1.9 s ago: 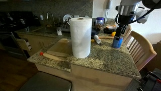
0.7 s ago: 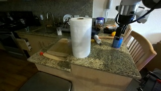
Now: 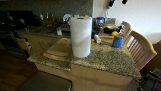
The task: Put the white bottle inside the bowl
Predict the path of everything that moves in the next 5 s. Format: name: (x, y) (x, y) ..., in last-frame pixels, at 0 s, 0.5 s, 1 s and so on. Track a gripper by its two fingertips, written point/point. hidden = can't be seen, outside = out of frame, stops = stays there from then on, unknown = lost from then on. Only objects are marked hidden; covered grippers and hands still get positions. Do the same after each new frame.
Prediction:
gripper: (122, 3)/(110, 6) (119, 2)/(106, 4) (114, 9)/(104, 10) (111, 21)/(102, 22) (109, 24)/(100, 26) (107, 29)/(99, 31) (107, 30)/(98, 32) (105, 32)/(97, 34) (101, 36)/(93, 38) (103, 37)/(95, 39) (104, 38)/(96, 40)

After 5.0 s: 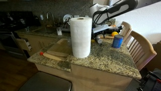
white bottle: (99, 39) (99, 39) (99, 39) (99, 39) (99, 39) (100, 39) (100, 35) (100, 21) (103, 13) hidden hidden
gripper: (104, 38)/(96, 40) (104, 38)/(96, 40) (104, 38)/(96, 40) (104, 38)/(96, 40) (103, 38)/(96, 41) (102, 39)/(98, 41) (102, 36)/(97, 38) (101, 22)/(96, 22) (105, 10)/(100, 10) (105, 17)/(101, 18) (103, 21)/(99, 21)

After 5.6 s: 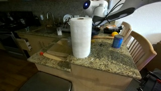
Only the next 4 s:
white bottle: hidden (98, 24) (98, 26) (96, 30) (95, 30) stops
gripper: (101, 23)/(97, 22) (100, 20)/(96, 20) (99, 24)/(96, 24) (101, 26)/(97, 26) (100, 27)/(97, 27) (101, 28)/(95, 27) (98, 21)/(91, 21) (100, 6)/(90, 6) (99, 9)/(89, 8)

